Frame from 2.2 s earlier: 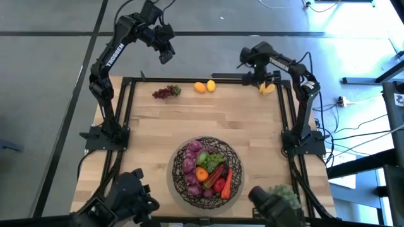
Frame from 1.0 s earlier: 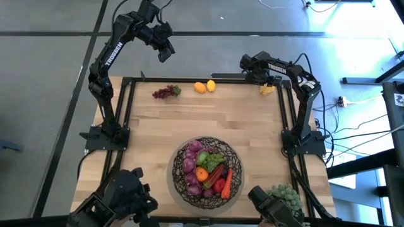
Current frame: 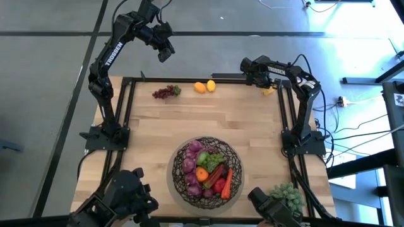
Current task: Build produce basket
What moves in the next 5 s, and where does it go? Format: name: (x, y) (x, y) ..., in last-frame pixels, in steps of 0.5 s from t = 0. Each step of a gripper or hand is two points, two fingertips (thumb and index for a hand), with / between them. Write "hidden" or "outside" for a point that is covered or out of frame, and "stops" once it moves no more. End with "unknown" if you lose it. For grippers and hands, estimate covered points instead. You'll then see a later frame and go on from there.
yellow starfruit: (267, 89) (263, 84) (252, 79) (239, 82) (224, 108) (220, 137) (228, 160) (230, 167) stops
robot's left gripper: (174, 48)/(175, 51) (174, 48)/(175, 51) (174, 49)/(175, 52) (175, 59)/(175, 62) (178, 73)/(177, 76) (178, 97)/(175, 101) (177, 107)/(175, 110) (177, 107)/(175, 110) (177, 107)/(175, 110) (177, 100)/(175, 104) (174, 87)/(173, 91)
robot's right gripper: (266, 87)/(267, 87) (262, 83)/(262, 83) (253, 79)/(253, 79) (238, 73)/(238, 73) (224, 93)/(224, 93) (226, 137)/(226, 137) (229, 161)/(229, 161) (231, 164)/(231, 164) (230, 165)/(232, 163) (225, 159)/(229, 156) (223, 126)/(227, 122)

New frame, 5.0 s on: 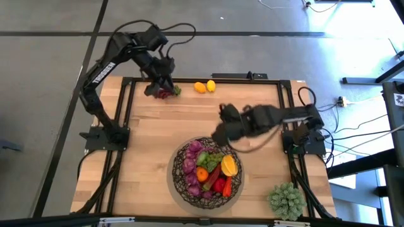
robot's left gripper: (174, 87)/(173, 91) (179, 88)/(178, 90) (178, 80)/(178, 82) (176, 80)/(177, 83) (172, 77)/(173, 79) (172, 76)/(172, 78) (175, 79)/(175, 82) (178, 83)/(179, 86) (182, 88)/(182, 91) (184, 91)/(184, 94) (189, 86)/(189, 90)
robot's right gripper: (223, 126)/(227, 122) (209, 99)/(212, 96) (208, 84)/(211, 82) (216, 78)/(220, 77) (216, 78)/(219, 77) (214, 80)/(218, 79) (212, 78)/(216, 77) (212, 80)/(216, 78) (210, 83)/(220, 75) (208, 87)/(219, 82) (210, 88)/(221, 81)

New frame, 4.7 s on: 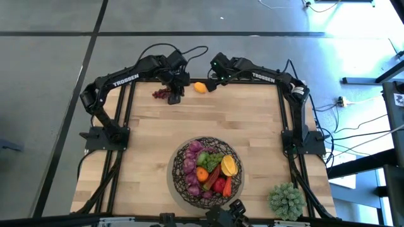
yellow starfruit: (229, 166) (229, 166) (229, 166) (229, 166) (229, 165) (229, 165) (228, 164) (228, 163) (227, 162) (226, 158) (226, 156)
robot's left gripper: (185, 92)/(185, 95) (191, 84)/(191, 87) stops
robot's right gripper: (209, 86)/(221, 81) (208, 90)/(219, 83) (205, 96)/(215, 87) (206, 93)/(218, 86) (208, 88)/(219, 83) (207, 90)/(219, 84) (206, 93)/(218, 86) (205, 91)/(217, 85) (208, 92)/(217, 86) (209, 89)/(218, 84) (209, 88)/(217, 83)

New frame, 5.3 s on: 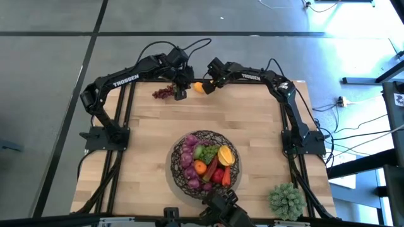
yellow lemon: (210, 85) (213, 84) (217, 91) (214, 123) (213, 138) (213, 141) (213, 143) (214, 143) stops
robot's right gripper: (209, 90)/(215, 86) (213, 89)/(219, 86) (217, 96)/(221, 91) (216, 131)/(218, 124) (216, 144)/(215, 136) (217, 146)/(214, 137) (216, 146)/(214, 137) (216, 147)/(214, 138) (218, 151)/(215, 140) (220, 137)/(220, 127) (219, 117)/(222, 107)

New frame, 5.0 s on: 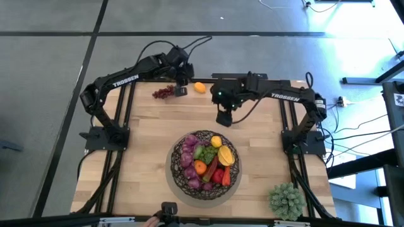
hand on the left: (156, 224)/(159, 218) (156, 223)/(160, 215) (160, 217)/(165, 209) (163, 213)/(169, 205) (163, 211)/(169, 204) (162, 208)/(168, 200) (165, 202)/(172, 193) (171, 196)/(178, 185) (177, 193)/(183, 183) (180, 192)/(184, 184) (179, 199)/(182, 191)
robot's left gripper: (190, 78)/(190, 81) (189, 75)/(190, 79) (192, 80)/(192, 83) (195, 79)/(195, 82) (195, 78)/(195, 81) (195, 76)/(195, 82) (195, 69)/(194, 80) (201, 78)/(198, 88) (201, 80)/(196, 89) (202, 79)/(197, 88) (198, 84)/(192, 93)
robot's right gripper: (219, 117)/(222, 107) (220, 86)/(227, 79) (224, 70)/(231, 63) stops

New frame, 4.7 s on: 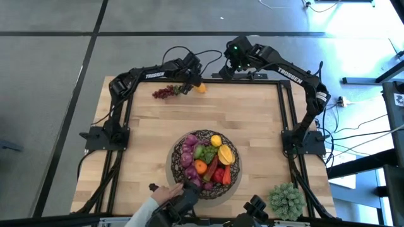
black wire basket of produce: (205, 165) (205, 165) (205, 165) (205, 165) (205, 165) (205, 164) (204, 161) (202, 159) (201, 158) (198, 157) (198, 156)
hand on the left: (181, 192)/(184, 185) (179, 201)/(183, 193) (182, 201)/(186, 193) (176, 203)/(179, 195) outside (152, 210)/(155, 202) outside outside outside outside outside
robot's left gripper: (200, 76)/(195, 85) (198, 84)/(193, 94) (202, 83)/(198, 93) (195, 79)/(194, 89) (193, 84)/(195, 93) (186, 76)/(190, 85) (184, 71)/(188, 80) stops
robot's right gripper: (223, 69)/(230, 62) (224, 70)/(229, 61) (224, 70)/(229, 61) (224, 70)/(229, 61) (220, 70)/(226, 62) (214, 87)/(218, 79) (209, 88)/(214, 82) (207, 86)/(212, 79) (207, 85)/(211, 78) (203, 91)/(204, 83) (205, 88)/(206, 80)

